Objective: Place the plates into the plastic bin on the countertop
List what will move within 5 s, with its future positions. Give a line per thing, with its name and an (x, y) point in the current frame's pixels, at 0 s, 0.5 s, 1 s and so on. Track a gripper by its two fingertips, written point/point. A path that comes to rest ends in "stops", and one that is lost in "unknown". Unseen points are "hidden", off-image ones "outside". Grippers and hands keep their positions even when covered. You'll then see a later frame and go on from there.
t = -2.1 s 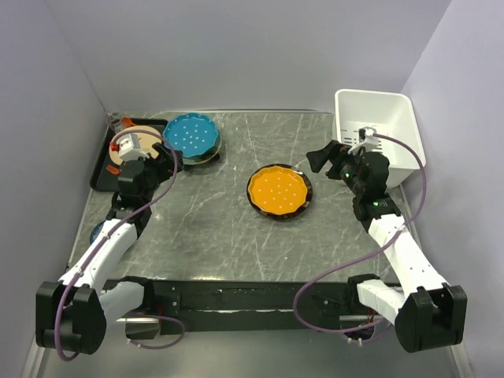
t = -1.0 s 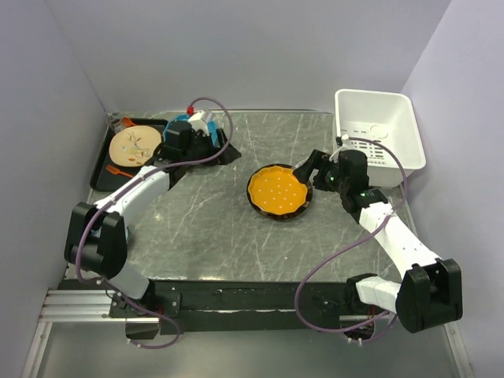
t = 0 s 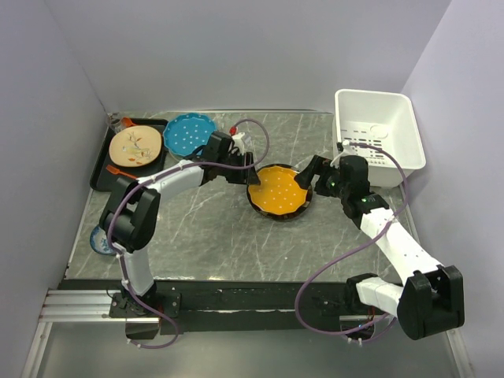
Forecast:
orange polka-dot plate: (277, 190) (277, 190) (280, 190) (278, 190) (271, 186) (264, 181) (266, 179) (268, 179) stops
robot's left gripper: (250, 182)/(260, 183) (250, 184)/(258, 184) (254, 186)/(256, 187) (256, 185)/(256, 185) (245, 177)/(245, 177) (238, 175)/(238, 175) (241, 171)/(241, 171) (243, 171)/(243, 171) stops
robot's right gripper: (296, 177)/(316, 183) (296, 181)/(316, 186) (296, 182)/(316, 187) (296, 183)/(316, 188) (295, 184)/(316, 189) (290, 181)/(308, 186) (288, 182)/(305, 187) (287, 183)/(301, 188) (286, 185)/(296, 189) (287, 185)/(293, 187) (287, 184)/(292, 186)

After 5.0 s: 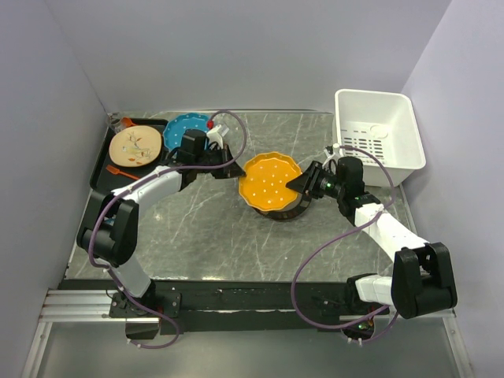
orange polka-dot plate: (270, 181) (270, 187) (271, 194) (271, 193) (269, 182) (271, 173) (277, 159) (284, 145) (301, 130) (320, 116) (345, 108)
robot's left gripper: (245, 173)/(245, 173) (238, 170)/(248, 170) (231, 162)/(248, 162) (225, 159)/(245, 159) (219, 160)/(241, 158) (211, 160)/(233, 155) (212, 166)/(234, 161) (216, 170)/(237, 165) (218, 173)/(239, 168) stops
robot's right gripper: (287, 184)/(292, 186) (288, 189)/(292, 191) (289, 192)/(292, 194) (289, 191)/(293, 192) (288, 180)/(292, 182) (289, 173)/(293, 175) (296, 160)/(300, 162) (302, 147)/(306, 149) (324, 132)/(326, 136) (335, 122)/(338, 127) (358, 118)/(359, 123)

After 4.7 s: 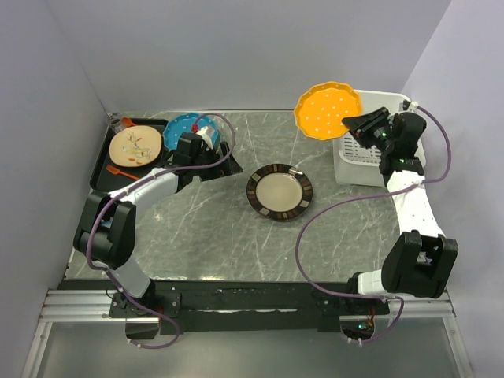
orange polka-dot plate: (328, 110) (357, 107) (374, 112) (371, 126) (370, 129) (369, 134) (367, 142) (366, 141) (364, 141) (364, 143) (364, 146)
robot's left gripper: (221, 175)/(241, 170) (222, 177)/(242, 172) (224, 177)/(243, 172) (225, 179)/(245, 174) (226, 180)/(245, 176) (227, 182)/(247, 177) (228, 182)/(248, 178) (228, 182)/(248, 177) (229, 183)/(249, 179) (230, 185)/(250, 181) (231, 187)/(251, 183)
robot's right gripper: (344, 119)/(347, 123) (370, 118)/(372, 123) (385, 123)/(386, 128) (380, 136)/(381, 142) (380, 137)/(381, 143) (379, 142)/(380, 147) (375, 146)/(377, 151) (373, 145)/(375, 150) (371, 141)/(377, 154) (369, 140)/(380, 159) (369, 143)/(383, 161)

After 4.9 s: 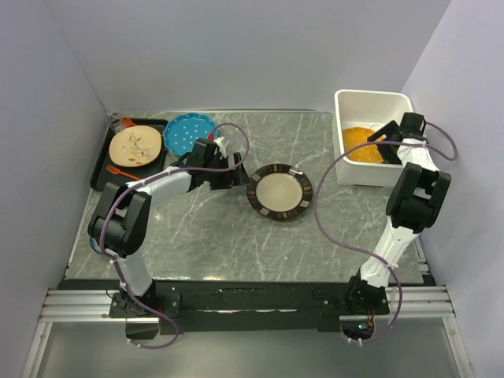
beige plate with dark striped rim: (280, 191) (280, 191) (280, 191) (280, 191) (280, 191) (280, 191) (279, 191) (279, 191) (278, 190) (272, 189) (265, 189)
robot's left gripper: (231, 187)/(251, 183) (232, 185)/(252, 182) (233, 185)/(253, 182) (236, 185)/(253, 182) (241, 186)/(256, 184) (242, 188)/(254, 186) (244, 189)/(253, 188) (249, 189)/(251, 189) (248, 185)/(249, 185) (245, 181)/(245, 181) (239, 181)/(239, 181)
robot's right gripper: (369, 145)/(382, 163) (371, 143)/(388, 161) (367, 123)/(386, 140) (353, 114)/(375, 130) (345, 109)/(367, 124) (321, 123)/(343, 136) (311, 132)/(333, 144) (305, 148)/(327, 159) (302, 161)/(323, 171) (295, 169)/(315, 178) (291, 171)/(309, 180)

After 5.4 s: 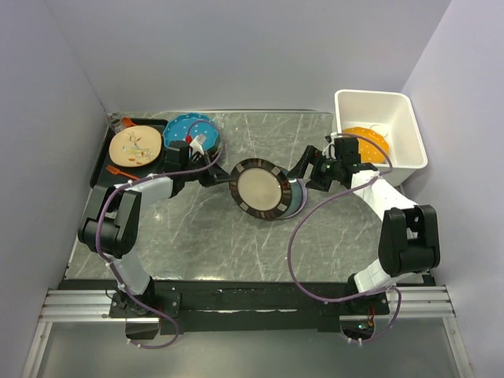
beige plate with dark striped rim: (261, 188) (259, 188) (258, 189) (258, 189) (257, 187) (255, 185) (255, 182) (256, 179) (255, 179) (251, 182) (251, 182)
robot's left gripper: (232, 178)/(233, 178) (229, 179)/(230, 179) (229, 181)/(229, 181) (229, 181)/(229, 181) (227, 180)/(228, 180) (225, 178)/(226, 178) (227, 176)/(227, 176) (227, 172)/(227, 172) (228, 175)/(231, 173) (223, 176)/(237, 172) (215, 169)/(233, 165)
robot's right gripper: (288, 176)/(305, 185) (283, 180)/(298, 190) (280, 187)/(295, 195) (273, 189)/(286, 197) (271, 188)/(280, 196) (272, 188)/(278, 194) (272, 185)/(276, 189) (275, 187)/(275, 187) stops

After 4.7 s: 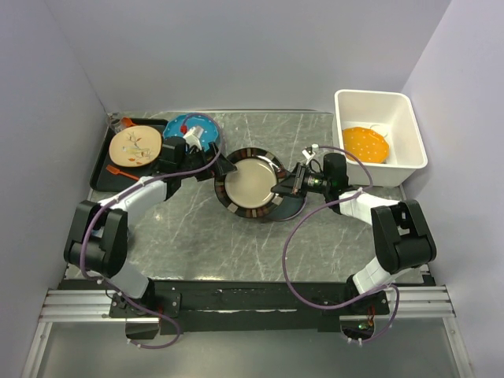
beige plate with dark striped rim: (250, 183) (252, 182) (254, 185) (262, 173) (276, 157) (291, 133) (305, 115) (333, 104) (350, 108) (367, 115) (376, 119)
robot's left gripper: (220, 173)/(236, 168) (209, 168)/(228, 163) (199, 158)/(220, 153) (197, 158)/(219, 153) (197, 159)/(219, 154) (198, 162)/(219, 157) (199, 164)/(220, 158) (200, 165)/(221, 160) (202, 165)/(223, 160) (205, 169)/(225, 164) (207, 171)/(227, 166)
robot's right gripper: (271, 189)/(271, 189) (273, 187)/(273, 187) (275, 190)/(275, 190) (283, 180)/(283, 180) (297, 166)/(297, 166) (310, 145)/(310, 145) (323, 130)/(323, 130) (347, 121)/(347, 121) (359, 125)/(359, 125) (375, 134)/(375, 134) (383, 137)/(383, 137)

